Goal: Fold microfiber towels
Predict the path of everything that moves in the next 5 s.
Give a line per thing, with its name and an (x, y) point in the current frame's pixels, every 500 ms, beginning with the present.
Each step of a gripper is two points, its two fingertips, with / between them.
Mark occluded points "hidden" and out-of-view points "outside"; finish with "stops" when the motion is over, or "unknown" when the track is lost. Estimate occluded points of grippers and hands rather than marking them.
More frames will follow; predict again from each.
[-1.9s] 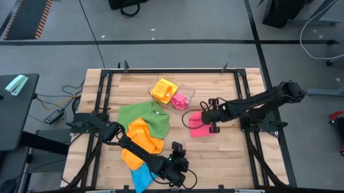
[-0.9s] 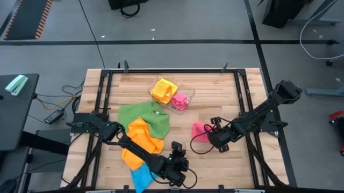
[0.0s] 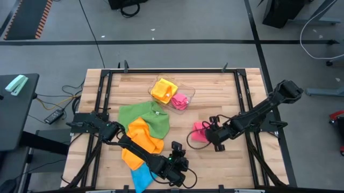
folded pink towel: (204, 132) (205, 133) (205, 133) (205, 133) (205, 133) (205, 133) (205, 133) (206, 133) (207, 133) (200, 129) (188, 120)
robot's left gripper: (185, 150)/(185, 151) (185, 150)/(185, 151) (185, 150)/(185, 151) (185, 150)/(185, 151) (185, 150)/(185, 151) (185, 150)/(185, 151) (183, 150)/(183, 152) (182, 152)/(182, 154) (178, 166)/(178, 167) (175, 172)/(175, 173) (175, 172)/(175, 173)
robot's right gripper: (208, 138)/(208, 133) (200, 130)/(200, 125) (198, 136)/(197, 131) (198, 135)/(198, 130) (206, 144)/(205, 135) (205, 144)/(204, 134) (205, 142)/(205, 132) (206, 138)/(206, 135) (207, 137)/(207, 136) (202, 128)/(202, 128) (191, 118)/(191, 117)

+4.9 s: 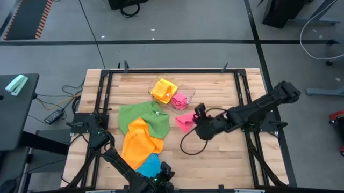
folded pink towel: (189, 122) (184, 109) (180, 99) (180, 100) (180, 101) (181, 102) (183, 102) (184, 102) stops
robot's left gripper: (175, 172)/(175, 173) (174, 170)/(173, 171) (175, 167)/(175, 167) (171, 154)/(171, 154) (168, 149)/(168, 149) (168, 149)/(168, 150) stops
robot's right gripper: (193, 120)/(193, 120) (188, 101)/(187, 101) (181, 95)/(181, 95) (180, 97)/(179, 97) (184, 101)/(183, 101) (185, 103)/(182, 102) (189, 103)/(185, 100) (188, 98)/(186, 94) (182, 100)/(182, 98) (185, 105)/(185, 104) (185, 100)/(185, 99)

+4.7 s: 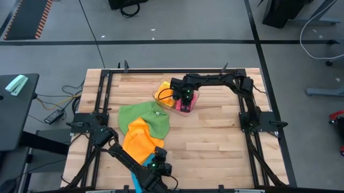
robot's left gripper: (167, 151)/(166, 152) (166, 152)/(166, 152) (166, 152)/(166, 152) (166, 152)/(166, 153) (167, 153)/(167, 153) (167, 153)/(167, 153) (167, 153)/(167, 154) (168, 156)/(168, 156) (175, 156)/(175, 156) (178, 150)/(178, 150) (196, 160)/(196, 161)
robot's right gripper: (185, 105)/(186, 104) (185, 98)/(185, 97) (184, 111)/(184, 110) (185, 105)/(185, 103) (191, 100)/(191, 99) (190, 97)/(190, 96) (186, 109)/(186, 108) (187, 105)/(186, 104) (201, 123)/(201, 121) (205, 131)/(204, 130) (202, 131)/(202, 130)

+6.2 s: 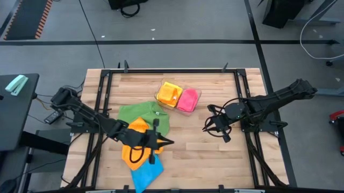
orange towel: (141, 143) (141, 143) (141, 143) (141, 143) (141, 143) (141, 143) (141, 143) (141, 143) (141, 143) (142, 143) (151, 137)
robot's left gripper: (175, 143)/(175, 143) (167, 138)/(167, 139) (156, 135)/(156, 135) (146, 128)/(146, 128) (141, 126)/(141, 126) stops
robot's right gripper: (203, 131)/(202, 130) (198, 135)/(198, 133) (187, 140)/(186, 138) (177, 145)/(176, 142) (166, 152)/(164, 146) (163, 151)/(160, 145) (161, 149)/(159, 143) (162, 150)/(159, 144) (163, 149)/(162, 145) (167, 144)/(167, 144) (176, 127)/(176, 126)

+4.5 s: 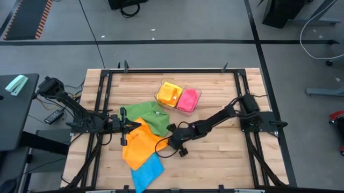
orange towel: (142, 143) (151, 137) (195, 124) (194, 126) (193, 128) (192, 130) (191, 131) stops
robot's left gripper: (142, 124)/(142, 125) (142, 124)/(142, 125) (143, 121)/(143, 121) (143, 120)/(143, 121) (143, 120)/(143, 121) (157, 128)/(158, 129) (166, 127)/(166, 129) (168, 125)/(168, 128) (175, 126)/(176, 130) stops
robot's right gripper: (167, 144)/(167, 144) (176, 127)/(176, 126) (199, 106)/(199, 106) (201, 110)/(201, 110) (197, 113)/(197, 113) (198, 117)/(198, 116) (198, 120)/(198, 119) (197, 120)/(197, 119) (196, 121)/(196, 121) (195, 124)/(195, 124) (194, 124)/(194, 123)

